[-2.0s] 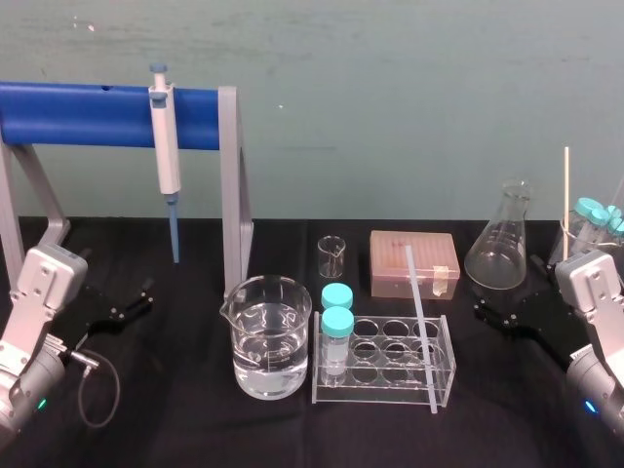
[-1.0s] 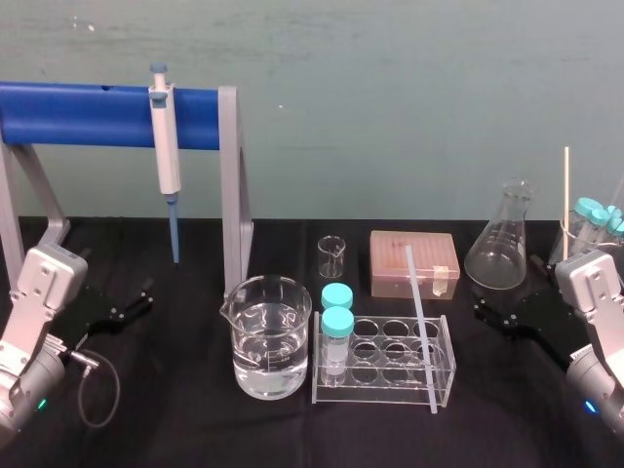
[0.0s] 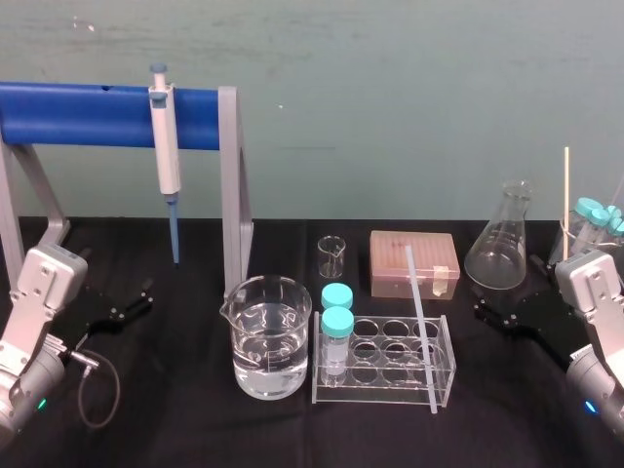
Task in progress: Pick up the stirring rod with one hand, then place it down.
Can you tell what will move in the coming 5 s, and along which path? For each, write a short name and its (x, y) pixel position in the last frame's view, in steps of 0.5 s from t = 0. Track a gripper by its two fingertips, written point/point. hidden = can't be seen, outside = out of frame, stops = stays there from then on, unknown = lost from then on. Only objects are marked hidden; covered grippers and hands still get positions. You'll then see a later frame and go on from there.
translucent white stirring rod: (421, 330) (421, 330) (421, 330) (421, 330) (421, 330) (421, 330) (421, 330) (420, 328) (416, 312) (419, 290) (424, 269)
robot's right gripper: (472, 287)/(525, 260) (474, 277)/(525, 254) (438, 283)/(477, 267) (398, 292)/(436, 272) (385, 300)/(425, 279) (388, 297)/(421, 281) (399, 292)/(413, 285) (408, 290)/(410, 289) (406, 274)/(408, 272) (412, 262)/(415, 261) (418, 247)/(421, 245)

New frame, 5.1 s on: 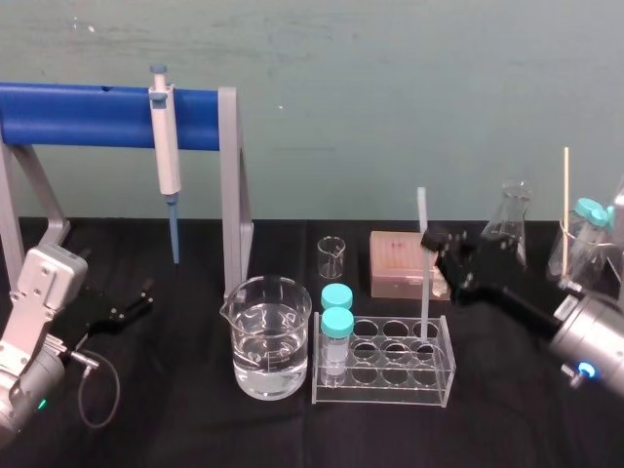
translucent white stirring rod: (425, 264) (442, 198) (452, 173) (452, 170) (452, 171) (453, 174) (451, 175) (451, 175) (452, 176) (449, 181) (447, 210)
robot's right gripper: (424, 224)/(427, 221) (447, 146)/(450, 143) (454, 136)/(457, 133) (452, 139)/(455, 137) (453, 141)/(456, 139) (454, 144)/(457, 141) (452, 143)/(455, 141) (452, 144)/(455, 141) (454, 145)/(457, 143) (452, 148)/(455, 146) (452, 171)/(454, 169)

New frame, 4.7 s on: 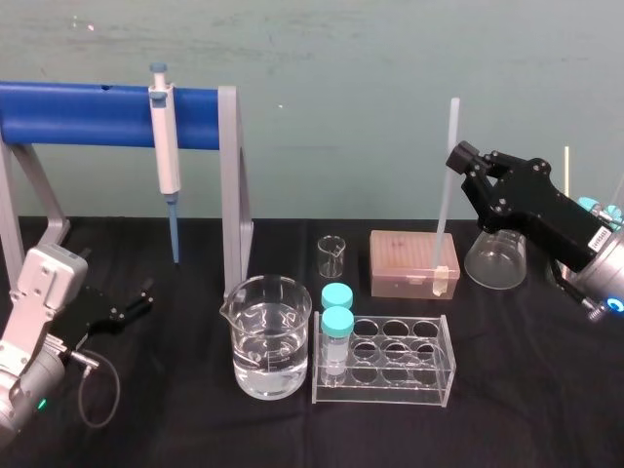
translucent white stirring rod: (447, 183) (447, 228) (443, 274) (436, 289) (434, 308) (433, 324) (432, 325) (431, 325) (431, 326) (416, 326) (410, 327)
robot's right gripper: (449, 152)/(452, 150) (450, 200)/(452, 197) (443, 244)/(445, 241) (435, 261)/(438, 258) (434, 282)/(436, 279) (431, 292)/(433, 290) (430, 292)/(432, 290) (427, 295)/(429, 293) (427, 296)/(429, 293) (418, 299)/(431, 287) (408, 307)/(438, 278)

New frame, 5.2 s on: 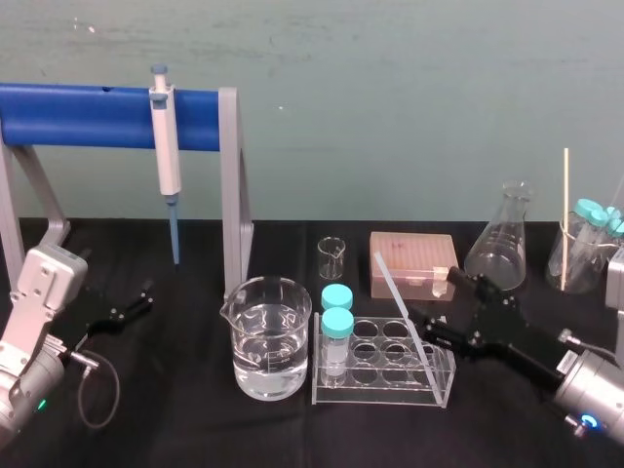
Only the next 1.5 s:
robot's right gripper: (409, 303)/(445, 270) (485, 276)/(539, 265) (480, 303)/(533, 294) (480, 300)/(533, 291)

